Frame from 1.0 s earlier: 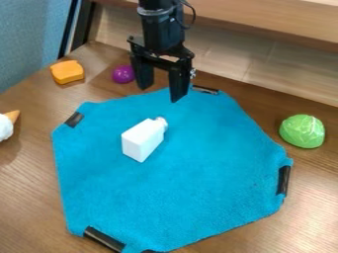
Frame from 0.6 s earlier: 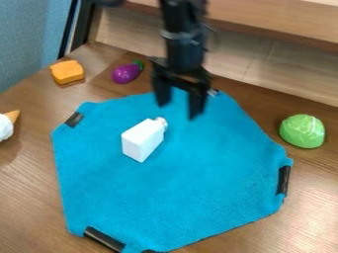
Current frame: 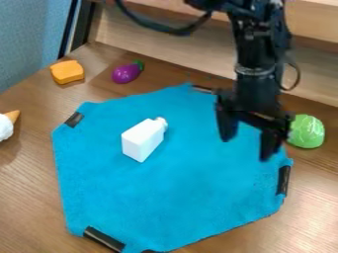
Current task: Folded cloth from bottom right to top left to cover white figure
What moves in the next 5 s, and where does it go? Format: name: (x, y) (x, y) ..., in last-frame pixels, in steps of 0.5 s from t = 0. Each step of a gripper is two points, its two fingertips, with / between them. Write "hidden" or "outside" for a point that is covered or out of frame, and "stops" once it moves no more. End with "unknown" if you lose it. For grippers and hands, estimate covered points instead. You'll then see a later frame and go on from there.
blue cloth with black tape tabs: (166, 167) (166, 167) (166, 167) (166, 167) (167, 167) (169, 169) (171, 171) (170, 172) (158, 166) (146, 160) (140, 153)
white salt shaker: (144, 139) (144, 139) (144, 139) (144, 139) (145, 140) (148, 141) (151, 143) stops
black robot gripper: (227, 140)/(265, 160) (243, 167)/(287, 186) (260, 184)/(309, 201) (264, 193)/(312, 205) (268, 193)/(315, 205) (271, 197)/(306, 206) (275, 200)/(296, 206) (269, 195)/(280, 198) (225, 153)/(235, 156) (182, 112)/(191, 114) (153, 96)/(162, 98)

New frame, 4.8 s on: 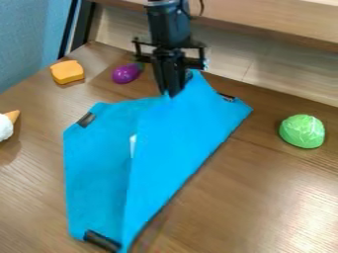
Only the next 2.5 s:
blue cloth with black tape tabs: (140, 154) (139, 151) (133, 153) (126, 157) (125, 160) (125, 160)
black robot gripper: (164, 94)/(173, 97) (137, 98)/(146, 101) (106, 123)/(115, 125) (84, 125)/(94, 128) (82, 124)/(104, 130) (98, 118)/(128, 129)

